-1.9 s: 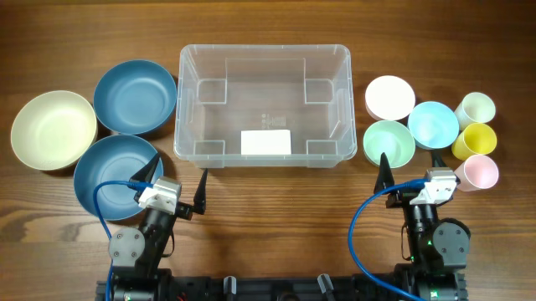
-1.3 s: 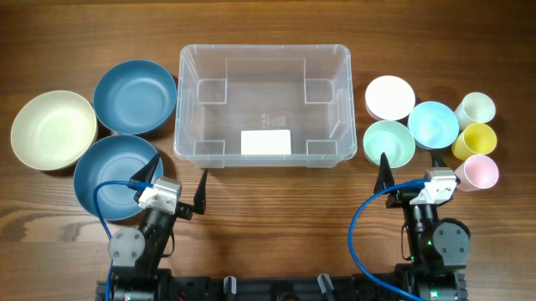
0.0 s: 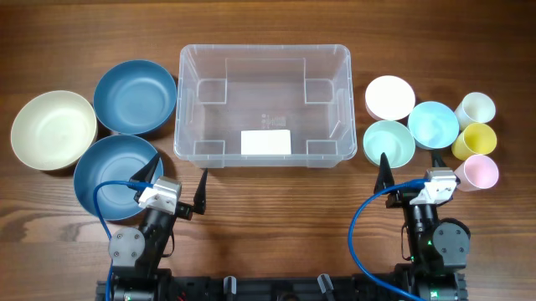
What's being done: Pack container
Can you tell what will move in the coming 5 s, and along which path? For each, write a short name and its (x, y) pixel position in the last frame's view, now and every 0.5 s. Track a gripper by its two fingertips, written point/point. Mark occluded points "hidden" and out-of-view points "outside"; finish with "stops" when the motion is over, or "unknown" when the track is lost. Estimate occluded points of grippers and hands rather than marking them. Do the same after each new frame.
robot's right gripper: (386, 154)/(432, 153) (386, 154)/(432, 153) (386, 154)/(432, 153) (385, 152)/(425, 155) (418, 144)/(427, 161) (433, 149)/(466, 174) (425, 154)/(464, 177) (425, 153)/(463, 177) (447, 134)/(495, 157) (450, 133)/(502, 155) (415, 152)/(463, 164)

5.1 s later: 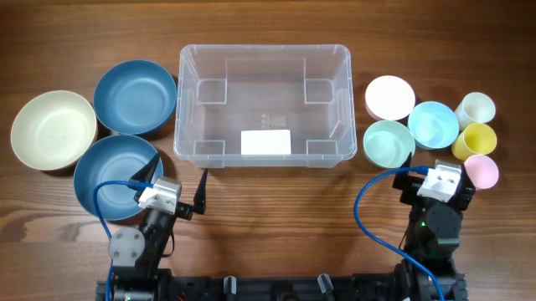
robot's left gripper: (160, 155)/(204, 169) (160, 155)/(204, 169) (160, 155)/(204, 169) (160, 155)/(204, 169) (159, 153)/(204, 168) (95, 151)/(158, 157) (71, 166)/(129, 152) (77, 195)/(108, 151) (58, 203)/(74, 157) (67, 200)/(84, 158) (85, 210)/(105, 172)

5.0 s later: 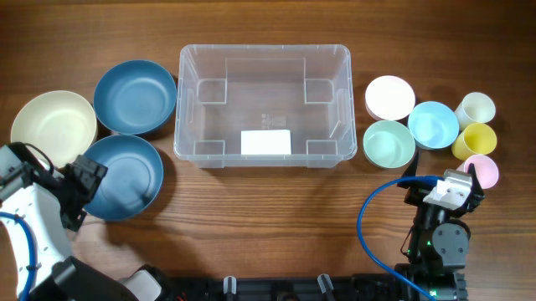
large dark blue bowl: (118, 177) (118, 177) (121, 175) (126, 171) (126, 171) (124, 171) (123, 171) (105, 142) (161, 100) (240, 97) (246, 98)
robot's left gripper: (85, 210)/(105, 172) (97, 218)/(116, 181) (103, 213)/(114, 193) (109, 211)/(114, 202) (112, 214)/(114, 211) (115, 214)/(115, 214) (100, 210)/(100, 210) (79, 190)/(79, 189) (120, 132)/(120, 132) (196, 110)/(196, 110) (205, 109)/(205, 109)

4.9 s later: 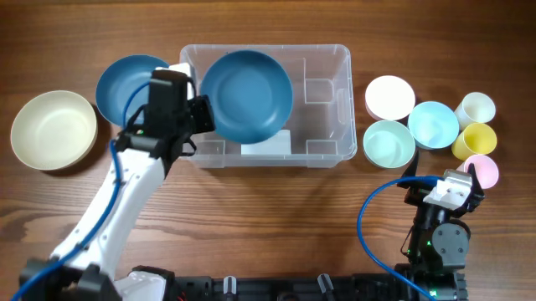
large dark blue bowl: (246, 96) (245, 103) (244, 110) (244, 115) stops
large dark blue bowl: (137, 91) (137, 91) (137, 91) (137, 91) (137, 91) (137, 91) (137, 91) (138, 90) (145, 88) (151, 86) (151, 86)
large cream bowl: (54, 130) (54, 130) (54, 130) (54, 130) (54, 130) (54, 130) (54, 130) (52, 123) (44, 93) (57, 73) (152, 90)
robot's left gripper: (203, 106)/(203, 106) (214, 110)/(214, 110) (208, 117)/(210, 117) (194, 111)/(207, 111) (70, 141)/(86, 126) (55, 168)/(69, 143) (56, 176)/(63, 150) (63, 167)/(65, 160) (45, 179)/(45, 179) (57, 99)/(57, 99) (212, 96)/(212, 96)

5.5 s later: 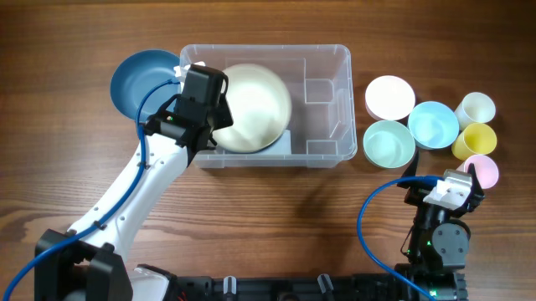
large dark blue bowl: (151, 86) (151, 86) (151, 86) (151, 86) (151, 86) (151, 86) (122, 81) (182, 82) (252, 87) (252, 102) (240, 111)
robot's left gripper: (205, 108)/(220, 105) (157, 88)/(178, 79) (99, 113)/(113, 94) (122, 120)/(132, 104) (123, 119)/(133, 104) (129, 119)/(133, 112) (114, 121)/(114, 121) (110, 78)/(110, 78) (215, 104)/(216, 104) (201, 111)/(220, 106) (146, 99)/(169, 85)

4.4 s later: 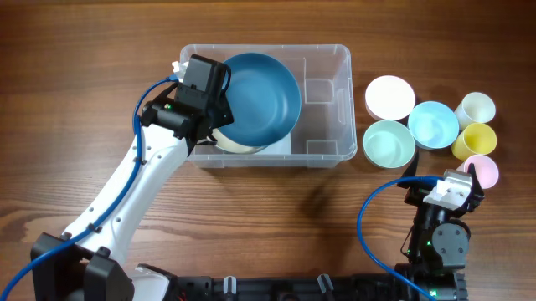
large dark blue bowl: (255, 100) (240, 111) stops
robot's left gripper: (211, 109)/(212, 109) (175, 102)/(198, 92) (54, 135)/(85, 96) stops
robot's right gripper: (420, 152)/(469, 165) (420, 152)/(469, 165) (420, 152)/(469, 165) (420, 152)/(469, 165) (384, 152)/(432, 150) (402, 122)/(452, 128) (406, 138)/(439, 155) (404, 150)/(438, 176) (402, 150)/(432, 171) (396, 162)/(418, 178) (398, 161)/(413, 173)

